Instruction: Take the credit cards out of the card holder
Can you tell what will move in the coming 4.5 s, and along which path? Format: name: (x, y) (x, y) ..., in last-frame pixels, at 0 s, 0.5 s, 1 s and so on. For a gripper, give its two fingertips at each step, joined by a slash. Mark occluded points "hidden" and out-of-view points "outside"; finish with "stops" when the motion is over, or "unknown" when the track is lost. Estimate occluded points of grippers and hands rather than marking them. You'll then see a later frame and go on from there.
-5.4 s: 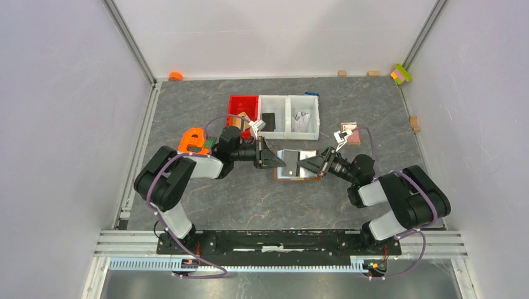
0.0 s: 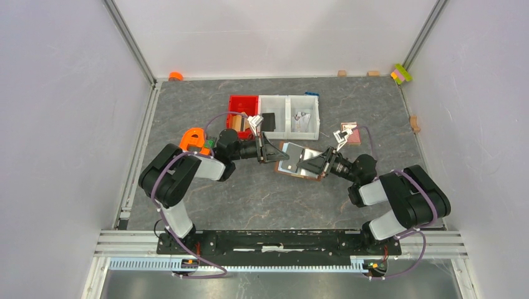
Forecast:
robot's left gripper: (289, 158)/(289, 157) (289, 158)/(289, 158) (288, 158)/(289, 158) (289, 161)/(289, 161) (290, 162)/(290, 162) (290, 164)/(290, 164) (290, 163)/(290, 163) (290, 165)/(290, 165) (289, 169)/(291, 169) (287, 171)/(288, 170)

